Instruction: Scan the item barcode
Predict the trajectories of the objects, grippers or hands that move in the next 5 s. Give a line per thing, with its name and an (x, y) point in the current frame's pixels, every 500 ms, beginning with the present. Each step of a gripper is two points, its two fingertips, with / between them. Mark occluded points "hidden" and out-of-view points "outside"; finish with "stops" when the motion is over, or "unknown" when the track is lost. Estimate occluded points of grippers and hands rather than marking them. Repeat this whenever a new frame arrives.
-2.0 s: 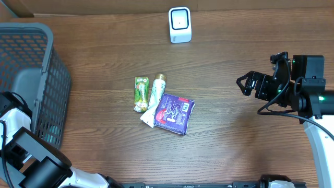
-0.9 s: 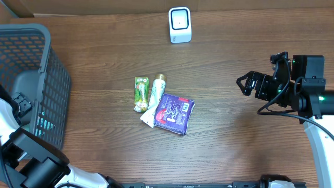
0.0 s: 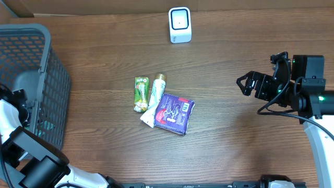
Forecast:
teal packet: (43, 122) (43, 122) (43, 122) (42, 123) (40, 120) (35, 115) (32, 113) (31, 113) (31, 112) (31, 110) (15, 76)
robot's left gripper: (18, 124)/(41, 117) (22, 113)/(45, 116) (28, 118)/(46, 123) (38, 122)/(49, 124) (41, 117)/(41, 117) (11, 111)/(26, 99) (12, 116)/(39, 106) (21, 117)/(41, 111) (28, 117)/(40, 114) (35, 113)/(36, 112) (6, 63)/(7, 62)

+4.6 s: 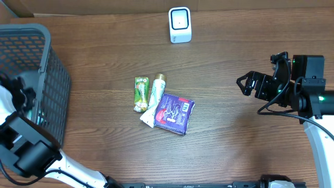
teal packet: (31, 110) (21, 72) (51, 52) (90, 67) (118, 87) (124, 100) stops
robot's left gripper: (34, 107)/(35, 107) (3, 53)/(4, 52) (45, 36)/(46, 36) (109, 65)/(111, 65) (121, 87)/(122, 87) (117, 92)/(129, 90) (105, 67)/(119, 65) (91, 67)/(109, 66) (83, 72)/(117, 71) stops

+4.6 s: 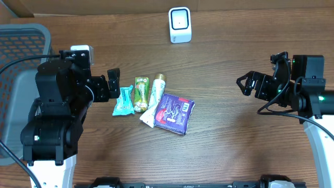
purple pack: (174, 114) (174, 114) (174, 114) (174, 114) (174, 114) (174, 114) (174, 114) (175, 113) (179, 108) (183, 100) (183, 100)
robot's right gripper: (239, 83)/(261, 88) (240, 82)/(263, 87) (240, 82)/(263, 87) (238, 82)/(260, 87) (222, 89)/(240, 94) (181, 111)/(196, 112) (164, 120)/(170, 120) (158, 131)/(163, 131) (186, 124)/(189, 125) (201, 106)/(204, 107) (189, 105)/(204, 112)

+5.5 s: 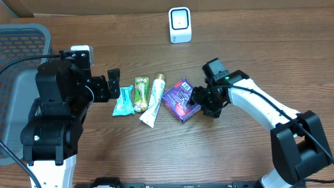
purple pack: (183, 100) (183, 100) (183, 100) (192, 92) (192, 92) (192, 92) (192, 92) (194, 91) (204, 73) (210, 62) (208, 62)
robot's right gripper: (187, 106)/(203, 114) (179, 107)/(195, 114) (183, 115)/(200, 120) (205, 84)/(222, 90) (202, 76)/(222, 79) (196, 88)/(211, 89) (194, 92)/(204, 94) (197, 94)/(198, 94) (215, 68)/(216, 68) (230, 64)/(230, 64) (220, 70)/(220, 70)

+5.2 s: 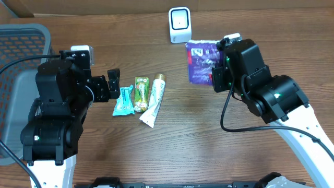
purple pack: (208, 63) (214, 36) (206, 22) (199, 8) (195, 1) (196, 4) (194, 4) (198, 7) (224, 22) (263, 53) (294, 83)
robot's right gripper: (223, 66)/(223, 66) (225, 32)/(226, 31) outside outside outside (198, 6)/(198, 6) (198, 5)/(198, 4) (200, 7)/(200, 6) (235, 29)/(235, 29) (284, 66)/(284, 67) (301, 85)/(306, 98)

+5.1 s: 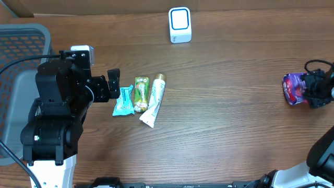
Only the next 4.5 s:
white tube with gold cap: (154, 101) (154, 101) (154, 101) (154, 101) (155, 101) (165, 100) (190, 93) (190, 90) (190, 87) (190, 85)
robot's right gripper: (297, 83)/(306, 101) (261, 54)/(278, 71) (181, 77)/(199, 84) (155, 96)/(172, 101) (152, 104)/(164, 107) (163, 105)/(163, 106) (192, 92)/(194, 92) (187, 92)/(197, 89) (201, 75)/(211, 76) (187, 83)/(198, 85)

